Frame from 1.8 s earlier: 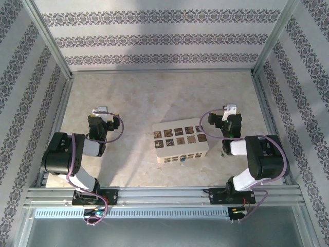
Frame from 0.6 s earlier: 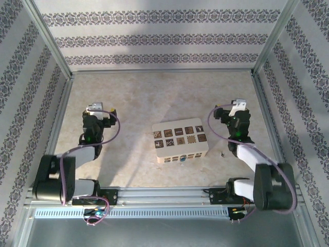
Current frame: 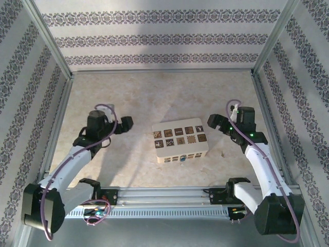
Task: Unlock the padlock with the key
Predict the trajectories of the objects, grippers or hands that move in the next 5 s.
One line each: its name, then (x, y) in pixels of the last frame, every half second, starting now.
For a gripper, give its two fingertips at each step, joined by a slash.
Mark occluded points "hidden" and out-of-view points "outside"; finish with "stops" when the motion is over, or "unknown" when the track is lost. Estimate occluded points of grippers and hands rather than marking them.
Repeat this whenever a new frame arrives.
cream box with picture tiles: (180, 140) (180, 140) (179, 139) (172, 130) (165, 120) (160, 112) stops
small blue padlock: (182, 159) (182, 159) (181, 158) (172, 148) (162, 137) (156, 127) stops
robot's left gripper: (115, 121)/(130, 119) (144, 144)/(158, 142) (154, 146)/(166, 142) (149, 132)/(162, 128) (140, 120)/(153, 115) (138, 109)/(150, 105) (130, 106)/(143, 102) (119, 112)/(133, 109) (115, 116)/(130, 112) stops
robot's right gripper: (211, 119)/(226, 126) (194, 137)/(208, 143) (189, 139)/(203, 145) (182, 137)/(196, 142) (171, 124)/(185, 128) (166, 118)/(180, 122) (192, 115)/(208, 120) (217, 140)/(228, 144) (220, 153)/(226, 155) (220, 156)/(225, 157) (221, 156)/(223, 157)

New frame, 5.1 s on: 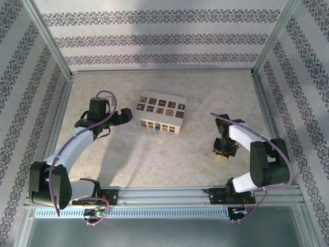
robot's left gripper: (114, 118)/(129, 114) (113, 119)/(129, 115) (119, 114)/(130, 107) (150, 108)/(154, 103) (164, 106)/(168, 104) (169, 113)/(173, 113) (169, 113)/(172, 114) (169, 112)/(171, 113) (169, 111)/(169, 111) (164, 109)/(164, 109) (155, 97)/(155, 97)
robot's right gripper: (221, 156)/(223, 157) (221, 154)/(221, 154) (209, 132)/(210, 132) (181, 120)/(182, 120) (172, 117)/(172, 117) (172, 117)/(172, 117) (172, 118)/(172, 118) (171, 119)/(171, 119) (171, 119)/(171, 119) (174, 116)/(179, 111) (170, 103)/(174, 98)

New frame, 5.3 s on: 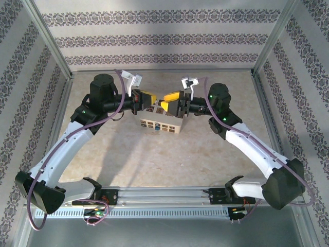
small metal key: (158, 100) (158, 100) (157, 100) (156, 100) (155, 100) (155, 101) (160, 99) (173, 98) (185, 102) (198, 107) (200, 108)
robot's left gripper: (156, 97)/(156, 97) (156, 97)/(156, 97) (156, 97)/(156, 97) (155, 97)/(155, 97) (154, 97)/(154, 97) (154, 97)/(154, 97) (147, 94)/(152, 98) (142, 98)/(152, 102) (164, 104)/(173, 108) (171, 103)/(180, 107) (174, 104)/(183, 108)
robot's right gripper: (162, 103)/(164, 98) (158, 104)/(160, 100) (156, 105)/(157, 102) (154, 105)/(155, 102) (154, 105)/(155, 103) (155, 104)/(155, 104) (156, 104)/(156, 104) (182, 100)/(182, 100) (196, 108)/(196, 109) (200, 112)/(201, 112) (201, 113)/(201, 113)

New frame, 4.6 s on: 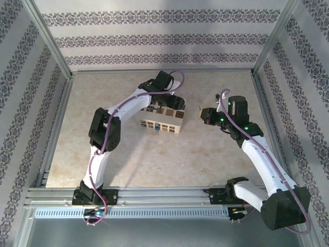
small metal key: (200, 108) (200, 108) (200, 109) (197, 111) (184, 115) (173, 115) (173, 113) stops
robot's left gripper: (172, 102)/(181, 106) (175, 105)/(184, 110) (181, 110)/(190, 114) (173, 107)/(182, 113) (145, 122)/(156, 125) (145, 126)/(154, 125) (149, 118)/(157, 117) (148, 126)/(154, 126) (155, 124)/(161, 126) (157, 125)/(164, 127) (159, 125)/(164, 127)
robot's right gripper: (201, 112)/(201, 112) (202, 113)/(202, 113) (202, 113)/(202, 113) (199, 114)/(200, 114) (181, 119)/(181, 119) (173, 118)/(174, 118) (174, 114)/(174, 115) stops

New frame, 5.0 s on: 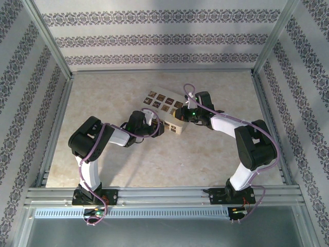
cream box with picture tiles: (166, 110) (167, 110) (168, 109) (168, 109) (169, 109) (170, 109) (172, 109) (173, 109) (173, 109) (166, 110) (166, 110)
small blue padlock: hidden hidden hidden hidden hidden hidden hidden (169, 126) (170, 126) (160, 123) (161, 125)
small metal key: (174, 111) (174, 111) (174, 111) (174, 121) (174, 130) (175, 132) (175, 129) (176, 127) (185, 114) (175, 115) (174, 116)
robot's left gripper: (159, 125)/(164, 127) (159, 124)/(164, 126) (160, 124)/(163, 124) (161, 123)/(163, 124) (162, 123)/(165, 124) (164, 122)/(166, 121) (166, 122)/(168, 122) (162, 121)/(165, 120) (152, 125)/(160, 125) stops
robot's right gripper: (174, 115)/(174, 115) (174, 115)/(174, 115) (174, 114)/(174, 115) (176, 112)/(176, 112) (178, 131)/(178, 131) (173, 137)/(173, 137) (172, 134)/(172, 134) (177, 129)/(177, 129) (184, 116)/(184, 116) (176, 118)/(176, 118) (174, 119)/(174, 119)

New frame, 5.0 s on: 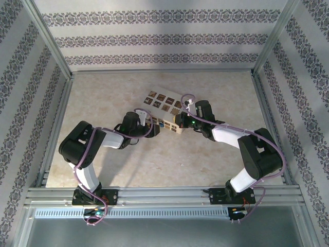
cream box with picture tiles: (166, 110) (167, 109) (168, 109) (168, 109) (169, 109) (170, 109) (170, 109) stops
small metal key: (174, 116) (174, 116) (174, 116) (174, 116) (174, 116) (174, 116) (175, 116) (174, 127) (174, 133) (175, 132) (174, 129)
robot's left gripper: (152, 126)/(159, 127) (156, 123)/(163, 125) (159, 123)/(164, 125) (161, 124)/(166, 125) (162, 123)/(166, 124) (163, 123)/(166, 123) (164, 122)/(166, 123) (164, 121)/(167, 121) (167, 122)/(169, 121) stops
robot's right gripper: (174, 119)/(174, 119) (174, 119)/(174, 119) (174, 119)/(175, 119) (174, 119)/(175, 119) (175, 119)/(175, 119) (175, 119)/(175, 119) (175, 119)/(176, 119) (175, 125)/(175, 125) (175, 138)/(175, 138) (177, 135)/(177, 135) (175, 131)/(175, 131)

